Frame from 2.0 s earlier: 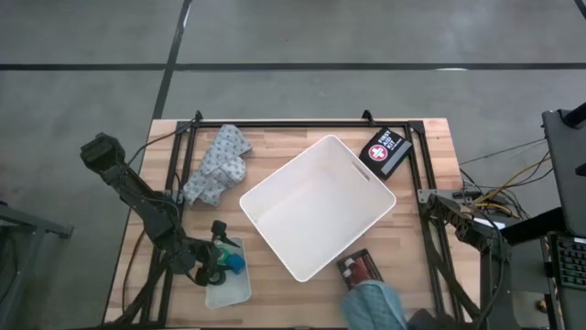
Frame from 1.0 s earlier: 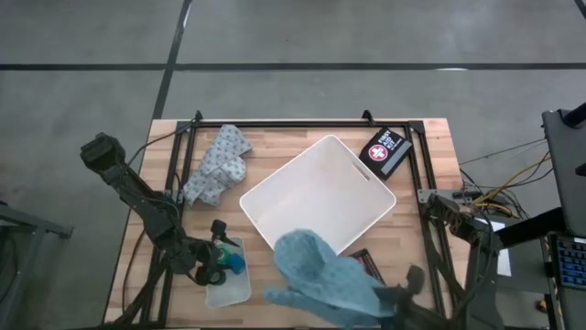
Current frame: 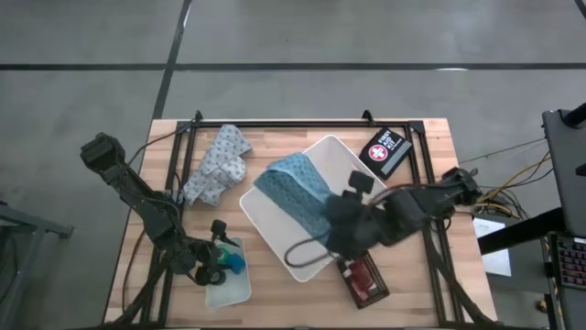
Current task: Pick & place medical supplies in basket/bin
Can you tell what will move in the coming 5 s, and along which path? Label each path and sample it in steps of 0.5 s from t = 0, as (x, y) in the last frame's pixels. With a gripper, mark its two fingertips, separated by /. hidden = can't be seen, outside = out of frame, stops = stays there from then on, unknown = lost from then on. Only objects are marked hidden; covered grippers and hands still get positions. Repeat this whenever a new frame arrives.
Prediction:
blue patterned cloth: (299, 194) (316, 196) (317, 198) (318, 205) stops
robot's right gripper: (328, 209)/(331, 202) (328, 203)/(331, 198) (326, 203)/(330, 198) (322, 207)/(332, 198) (319, 210)/(334, 196) (319, 212)/(332, 196) (317, 213)/(331, 196) (310, 209)/(322, 189) (334, 199)/(349, 175) (332, 257)/(331, 226) (362, 235)/(358, 204)

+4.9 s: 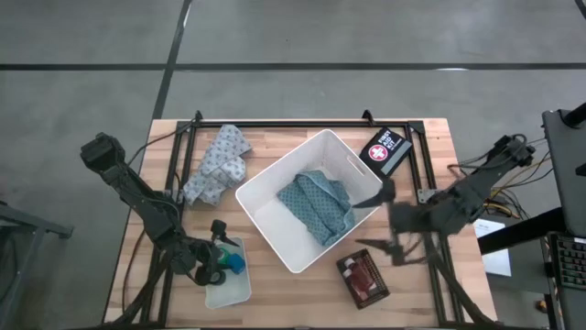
robot's left gripper: (240, 247)/(233, 267) (240, 247)/(233, 267) (240, 247)/(233, 267) (240, 247)/(233, 267) (240, 247)/(233, 267) (240, 247)/(233, 267) (240, 247)/(233, 267) (240, 250)/(232, 272) (208, 202)/(201, 228) (198, 182)/(193, 207) (199, 158)/(206, 177)
robot's right gripper: (354, 241)/(352, 209) (373, 230)/(368, 202) (386, 259)/(371, 233) (401, 278)/(380, 255) stops

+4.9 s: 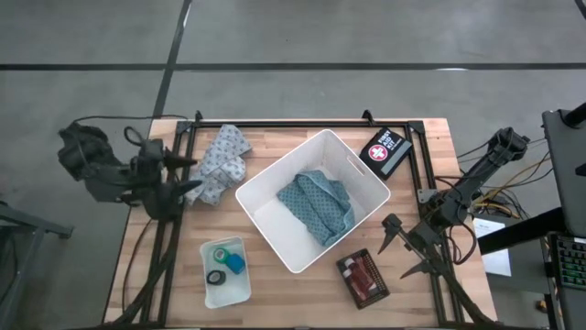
robot's left gripper: (199, 162)/(203, 182) (202, 147)/(212, 163) (213, 131)/(228, 140) (213, 148)/(231, 147) (210, 172)/(228, 170) (206, 169)/(221, 173) (203, 166)/(216, 169) (200, 166)/(213, 170) (193, 166)/(209, 170) (198, 171)/(217, 177) (199, 175)/(218, 181)

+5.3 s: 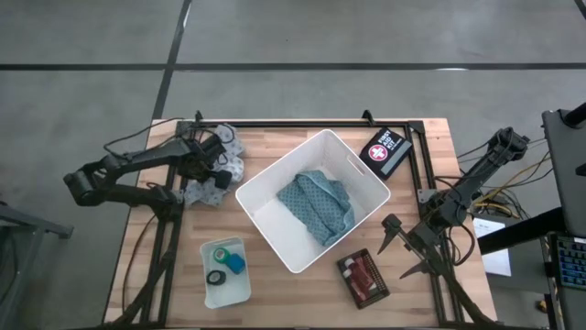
grey patterned cloth: (216, 167) (223, 163) (223, 163) (223, 163) (222, 162) (221, 161) (220, 160) (220, 159) (222, 157) (222, 148) (214, 120)
robot's left gripper: (203, 179)/(221, 185) (210, 175)/(228, 180) (211, 174)/(228, 179) (211, 174)/(228, 179) (208, 180)/(225, 184) (207, 177)/(224, 180) (207, 176)/(223, 179) (211, 175)/(222, 177) (215, 175)/(220, 175) (220, 167)/(224, 167) (218, 143)/(222, 144)

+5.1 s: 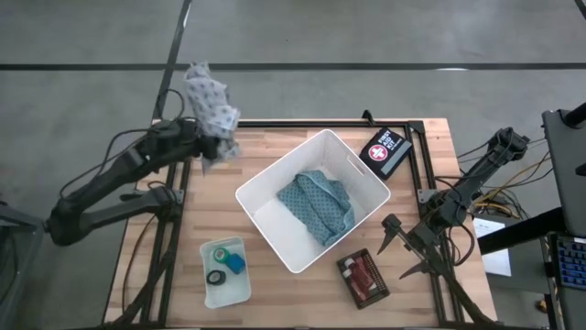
grey patterned cloth: (212, 115) (200, 95) (206, 92) (241, 101) (266, 132) (283, 162) (298, 185) (303, 201) (302, 207) (305, 218) (295, 227)
robot's left gripper: (217, 138)/(221, 139) (220, 121)/(221, 125) (231, 118)/(230, 123) (263, 125)/(262, 131) (283, 150)/(281, 157) (285, 177)/(283, 184) (289, 188)/(287, 195) (280, 191)/(278, 198) (278, 191)/(276, 198) (289, 191)/(284, 197) (291, 200)/(285, 204)

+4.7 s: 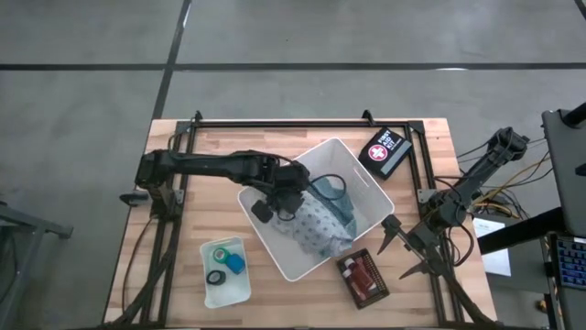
grey patterned cloth: (306, 223) (288, 230) (277, 234) (276, 234) (276, 234) (279, 235) (284, 236) stops
large white plastic bin: (315, 209) (312, 209) (303, 211) stops
robot's left gripper: (293, 193)/(288, 199) (285, 202)/(279, 207) (276, 209)/(270, 212) (279, 209)/(273, 212) (276, 211)/(270, 214) (284, 211)/(277, 215) (288, 208)/(275, 217) (288, 207)/(272, 216) (290, 206)/(275, 216) (293, 205)/(276, 217) (297, 202)/(279, 216)

